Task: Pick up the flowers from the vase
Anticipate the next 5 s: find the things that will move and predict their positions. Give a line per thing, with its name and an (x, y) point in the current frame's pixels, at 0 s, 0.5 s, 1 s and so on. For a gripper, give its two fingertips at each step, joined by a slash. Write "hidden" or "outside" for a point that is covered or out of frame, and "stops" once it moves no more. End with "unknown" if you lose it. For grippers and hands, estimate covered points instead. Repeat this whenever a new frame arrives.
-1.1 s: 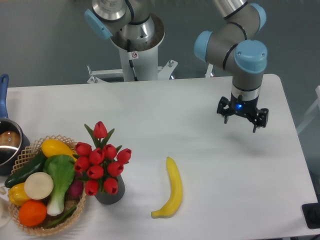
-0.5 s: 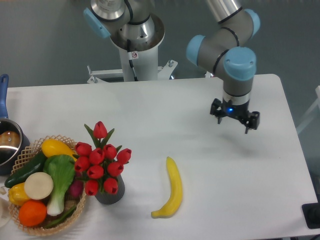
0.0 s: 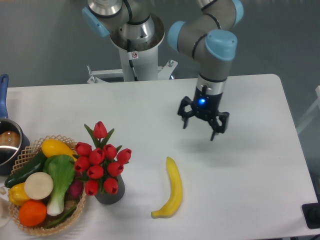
red tulip bouquet: (102, 161) (102, 161) (102, 161) (102, 161) (101, 161) (99, 161) (97, 161) (105, 154) (120, 143) (144, 128) (207, 112)
gripper: (210, 138)/(185, 128) (178, 149)/(152, 133) (145, 161)/(122, 138) (126, 168)/(106, 142) (116, 178)/(97, 152) (100, 171)/(93, 162) (99, 165)/(99, 165) (102, 157)/(102, 157) (107, 149)/(107, 149) (127, 134)/(127, 134) (187, 122)/(187, 122)

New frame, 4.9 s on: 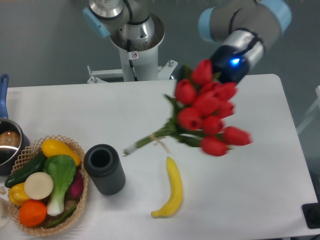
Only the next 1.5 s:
red tulip bouquet: (200, 113) (264, 103) (272, 120) (278, 134)
gripper: (178, 123)/(178, 123) (246, 119)/(246, 119) (275, 132)/(275, 132) (270, 132)/(270, 132)

